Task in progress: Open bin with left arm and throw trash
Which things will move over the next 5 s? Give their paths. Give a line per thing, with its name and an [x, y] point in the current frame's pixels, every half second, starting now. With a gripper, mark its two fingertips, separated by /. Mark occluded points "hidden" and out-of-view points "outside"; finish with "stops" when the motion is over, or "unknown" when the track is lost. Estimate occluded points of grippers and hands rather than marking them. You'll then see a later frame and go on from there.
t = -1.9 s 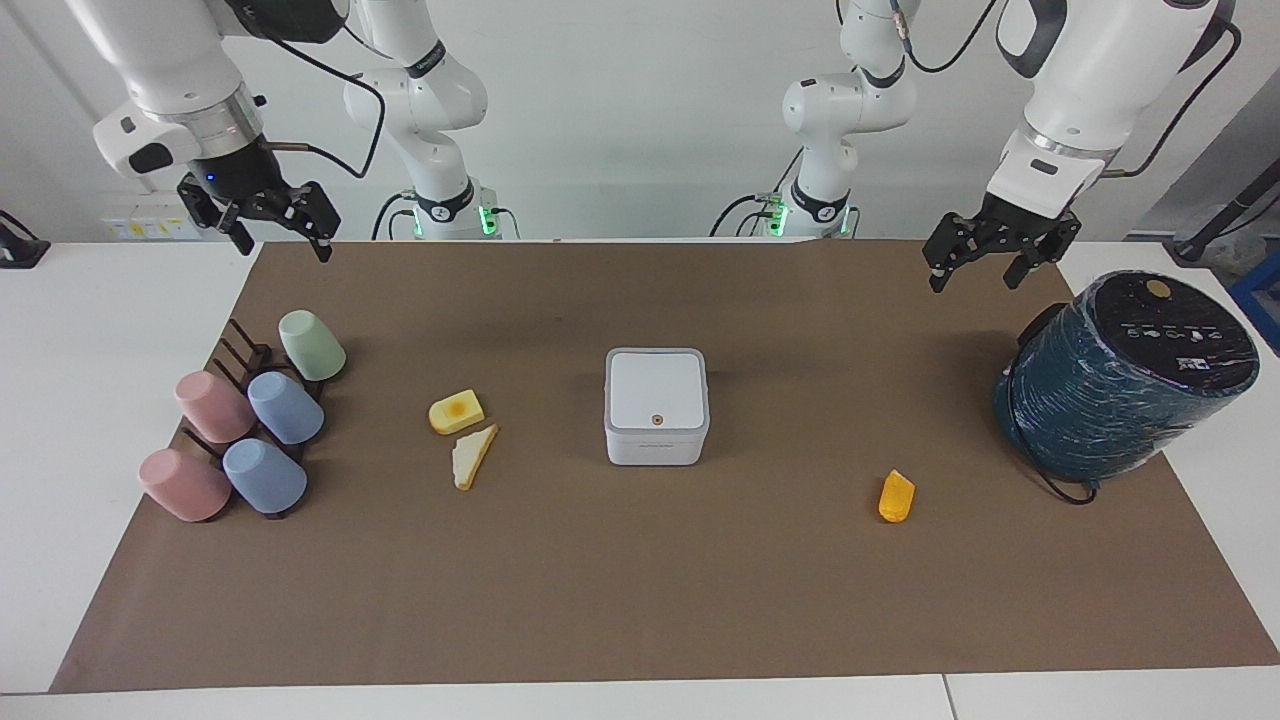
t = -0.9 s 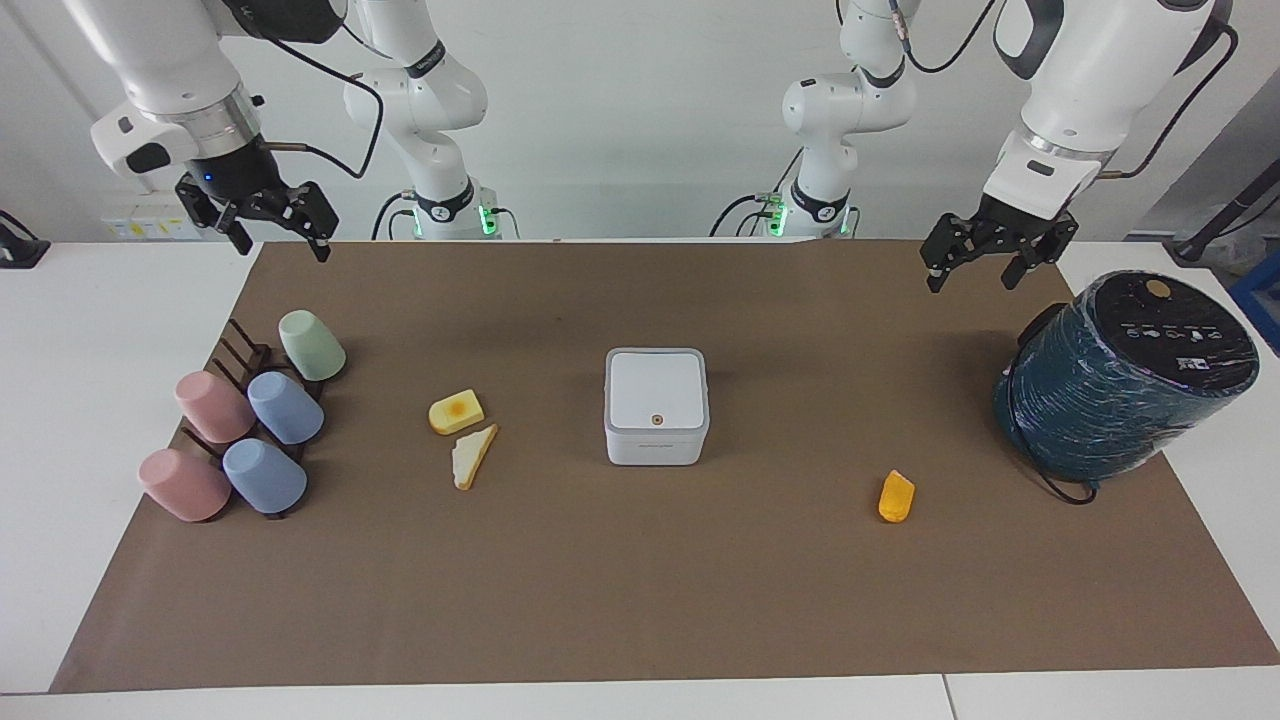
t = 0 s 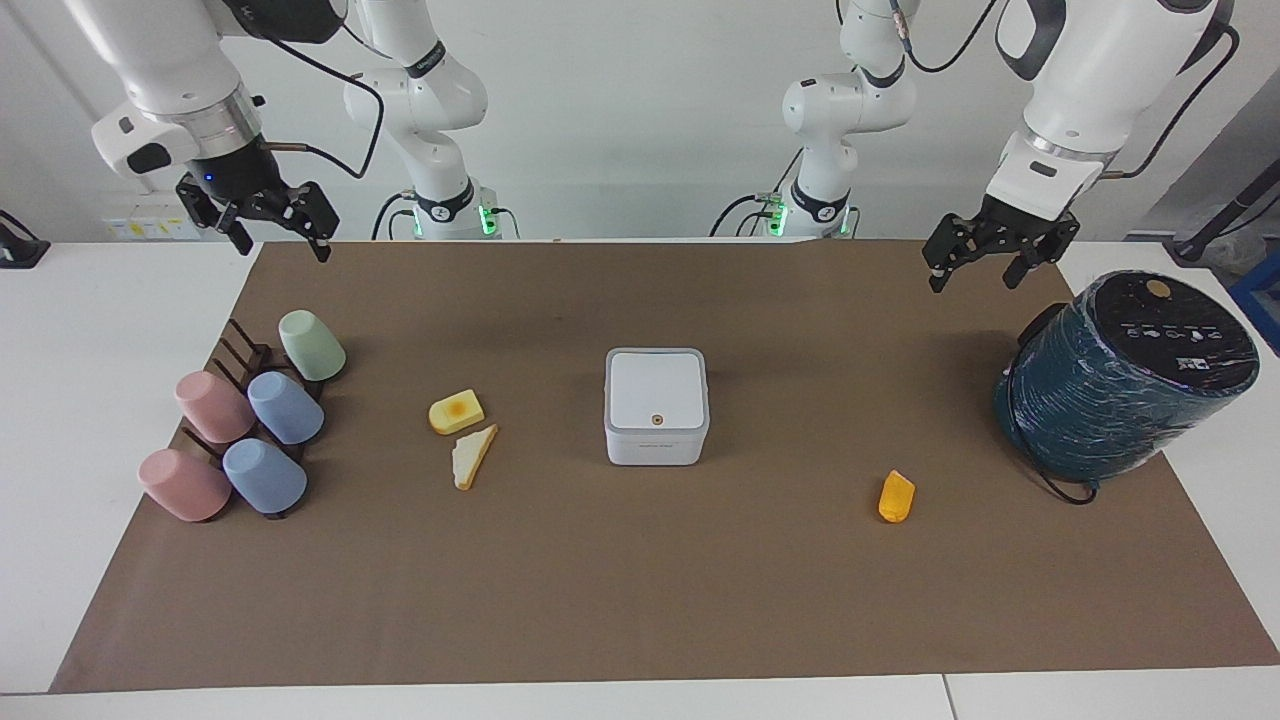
robot's left gripper: [939, 287]/[1008, 283] [940, 287]/[1009, 283] [940, 286]/[1010, 282] [940, 286]/[1009, 282] [938, 285]/[1007, 282] [937, 285]/[1007, 281] [937, 285]/[1007, 282] [925, 284]/[996, 282] [882, 299]/[918, 299] [829, 309]/[830, 309] [743, 312]/[744, 312]
robot's right gripper: [250, 250]/[322, 257] [252, 250]/[324, 257] [255, 251]/[327, 257] [256, 252]/[328, 258] [257, 252]/[329, 258] [281, 290]/[349, 297] [352, 345]/[412, 358] [405, 391]/[451, 415] [421, 393]/[459, 419] stops

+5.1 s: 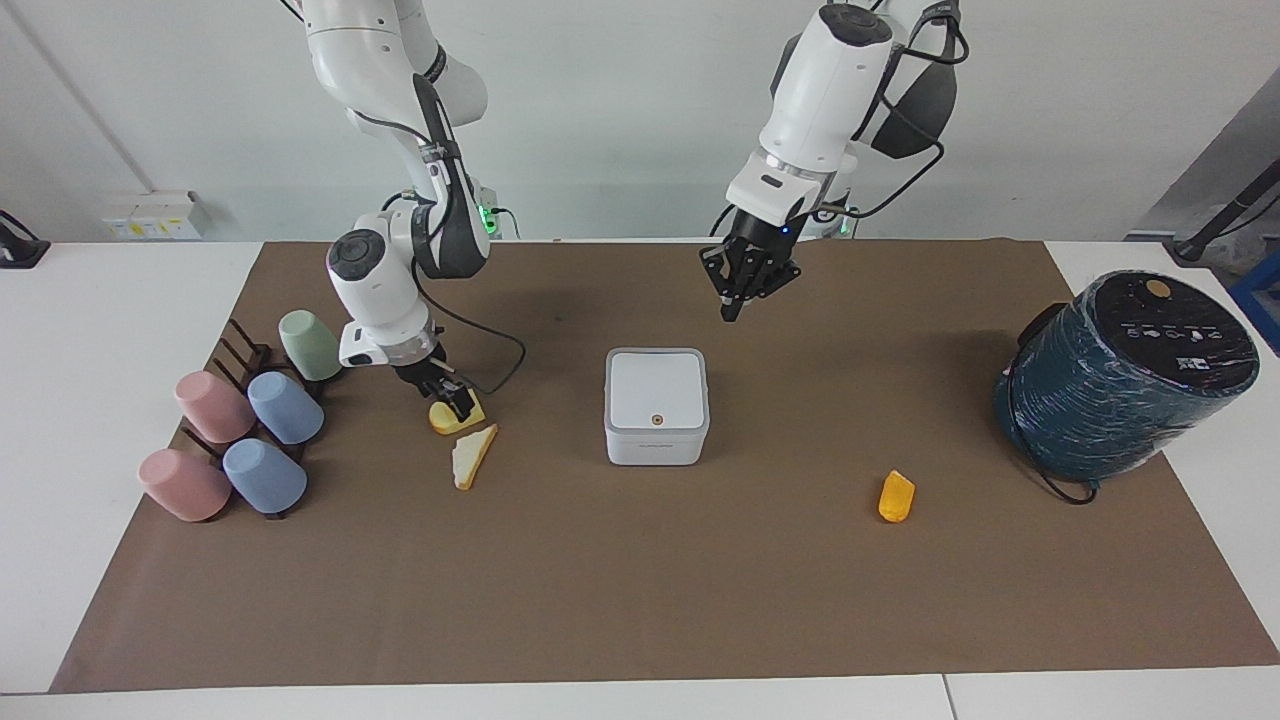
yellow cheese wedge: [456, 412] [452, 410] [448, 406] [435, 386] [427, 367] [428, 351] [473, 341] [555, 359] [614, 384] [645, 377] [649, 373]
white bin lid: [656, 390] [656, 390] [656, 390] [656, 390] [656, 390] [656, 370] [656, 345] stops
robot's left gripper: [723, 320]/[724, 320] [673, 374]/[674, 374] [664, 393]/[665, 393] [652, 411]/[653, 411] [650, 414]/[650, 414] [652, 382]/[652, 382] [675, 304]/[676, 304] [787, 273]/[788, 273] [927, 283]/[928, 283] [944, 283]/[961, 283] [925, 281]/[995, 280]
robot's right gripper: [430, 396]/[464, 419] [448, 408]/[454, 412] [446, 404]/[449, 406] [432, 390]/[435, 391] [424, 362]/[427, 364] [425, 353]/[429, 354] [469, 339]/[472, 340] [549, 355]/[552, 356] [612, 388]/[614, 389] [643, 379]/[645, 381] [646, 373]/[661, 383]

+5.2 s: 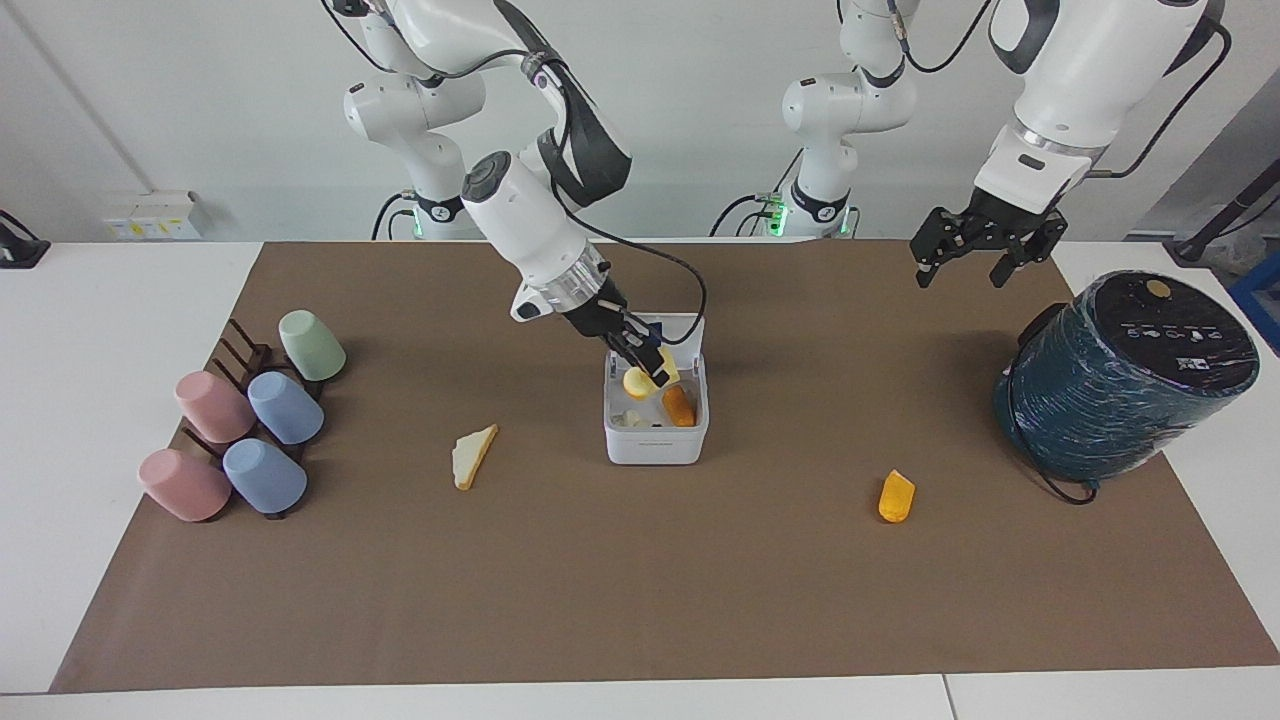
yellow cheese wedge: [650, 372] [658, 407] stops
triangular bread slice: [472, 456] [472, 456] [472, 456] [472, 456] [472, 456] [472, 456] [472, 456] [472, 456] [480, 454] [493, 450] [509, 443]
orange food piece: [896, 496] [896, 496] [896, 496] [896, 496] [896, 496] [896, 496] [896, 496] [896, 496] [893, 495] [871, 485] [786, 443]
robot's left gripper: [926, 282]/[995, 281] [923, 289]/[992, 289] [931, 291]/[1002, 288] [925, 294]/[996, 292] [904, 372]/[974, 375] [878, 456]/[936, 465] [872, 495]/[926, 508] [864, 490]/[915, 504] [872, 493]/[899, 501] [872, 485]/[900, 493] [770, 435]/[798, 442]
robot's right gripper: [644, 371]/[662, 383] [632, 363]/[663, 385] [611, 378]/[648, 392] [528, 397]/[576, 407] [417, 425]/[480, 424] [424, 468]/[485, 463] [435, 479]/[493, 475] [448, 481]/[485, 478] [463, 483]/[472, 482] [480, 475]/[486, 475] [490, 471]/[496, 471]

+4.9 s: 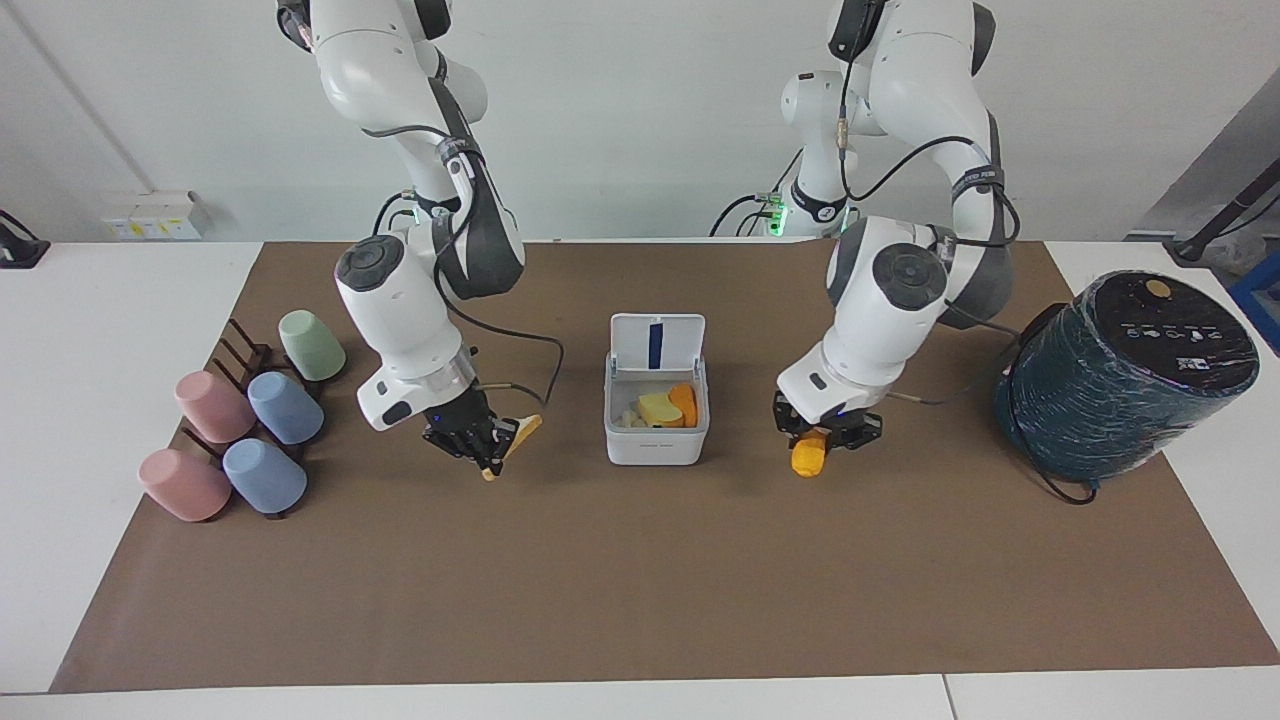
triangular bread slice: [508, 444] [514, 438] [518, 431] [525, 426] [606, 412] [648, 401] [659, 397] [662, 403] [661, 423] stops
orange food piece: [808, 454] [708, 405] [673, 404] stops
robot's left gripper: [796, 447]/[824, 454] [693, 397]/[720, 401] [647, 385]/[679, 390] [650, 373]/[709, 380] [796, 367]/[857, 364] [943, 324]/[1007, 326] [938, 299]/[1004, 302] [929, 297]/[995, 301] [921, 287]/[990, 291] [943, 272]/[1012, 274] [959, 275]/[1029, 275]
robot's right gripper: [491, 471]/[496, 471] [494, 467]/[500, 467] [501, 458]/[506, 459] [507, 457]/[512, 458] [595, 441]/[600, 441] [629, 433]/[634, 433] [640, 430]/[644, 430] [640, 426]/[655, 426] [618, 419]/[670, 420] [525, 443]/[585, 447] [389, 438]/[456, 445]

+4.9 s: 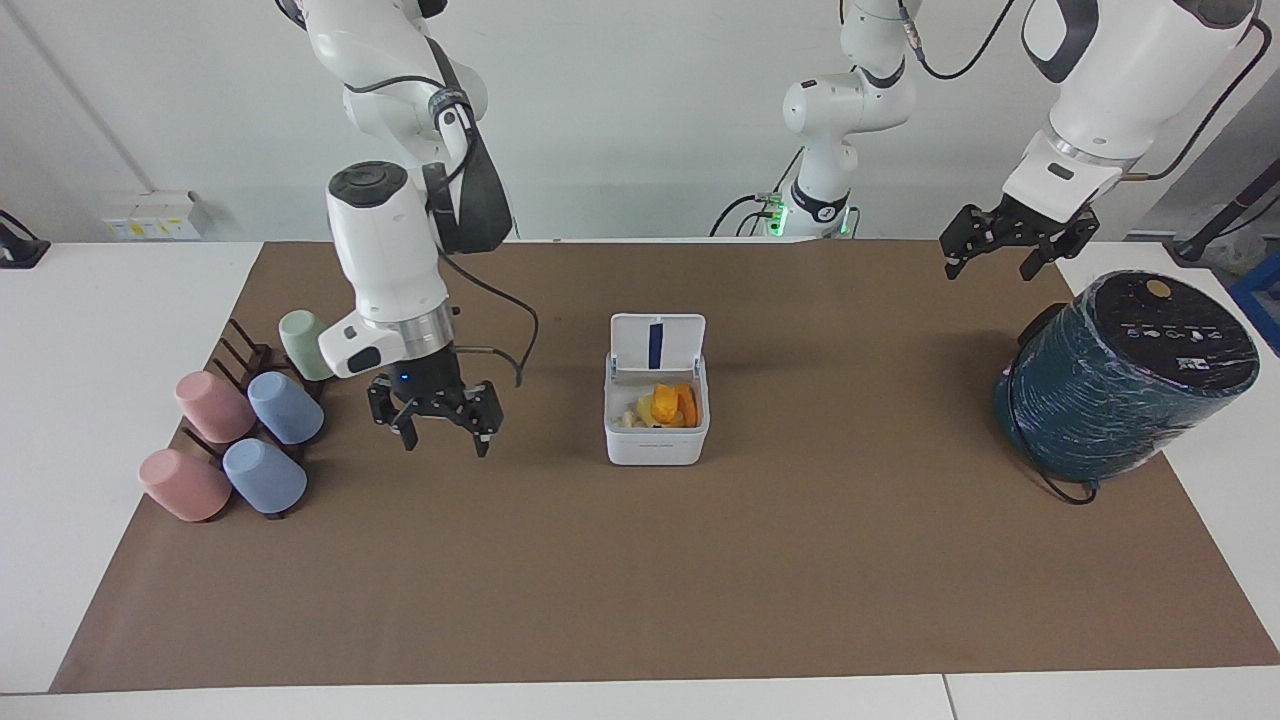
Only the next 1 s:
robot's right gripper: [416, 446]/[481, 452] [334, 373]/[404, 382] [270, 305]/[342, 315]

